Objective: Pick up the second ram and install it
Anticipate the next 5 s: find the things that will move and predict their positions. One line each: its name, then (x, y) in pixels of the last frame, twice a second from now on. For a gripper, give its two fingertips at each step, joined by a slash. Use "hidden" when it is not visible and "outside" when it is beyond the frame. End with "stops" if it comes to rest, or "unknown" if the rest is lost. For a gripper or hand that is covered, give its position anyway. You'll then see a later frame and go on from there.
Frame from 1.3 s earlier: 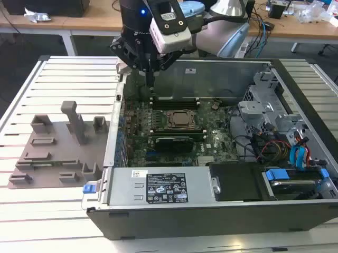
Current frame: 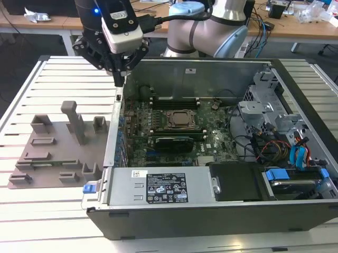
gripper: (123, 84)/(123, 84) (111, 84)/(111, 84) (94, 85)/(94, 85) (81, 85)/(81, 85) (71, 85)/(71, 85) (54, 86)/(54, 86) (41, 87)/(41, 87) (37, 87)/(37, 87) (36, 90)/(36, 90) (33, 93)/(33, 93) (30, 97)/(30, 97)

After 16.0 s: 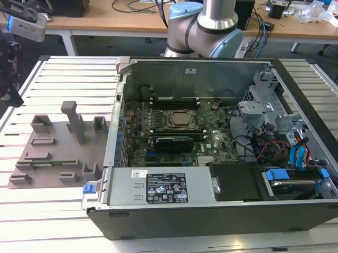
gripper: (19, 104)/(19, 104) (19, 104)/(19, 104) (19, 104)/(19, 104) (19, 104)/(19, 105) (20, 102)/(17, 107) (22, 100)/(16, 110) (25, 103)/(19, 113) (27, 106)/(21, 116) (29, 108)/(23, 118) (30, 110)/(24, 120) (31, 113)/(26, 123)

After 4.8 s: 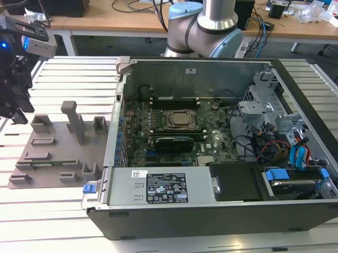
gripper: (31, 112)/(25, 122) (32, 114)/(26, 124) (33, 116)/(28, 125) (34, 117)/(29, 127) (35, 119)/(30, 129) (37, 122)/(32, 132) (39, 126)/(35, 136) (41, 128)/(36, 138) (42, 130)/(37, 140) (43, 132)/(39, 141) (44, 136)/(40, 146)

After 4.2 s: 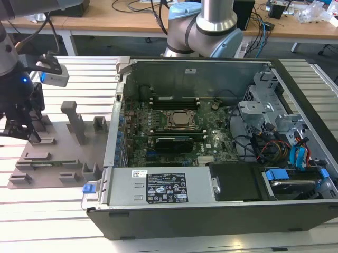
gripper: (42, 131)/(38, 140) (44, 133)/(39, 143) (44, 138)/(40, 148) (45, 142)/(41, 152) (49, 143)/(45, 152) (46, 150)/(43, 160) (48, 153)/(45, 163) (51, 156)/(48, 165) (53, 159)/(50, 168) (52, 163)/(51, 164) (52, 163)/(51, 164)

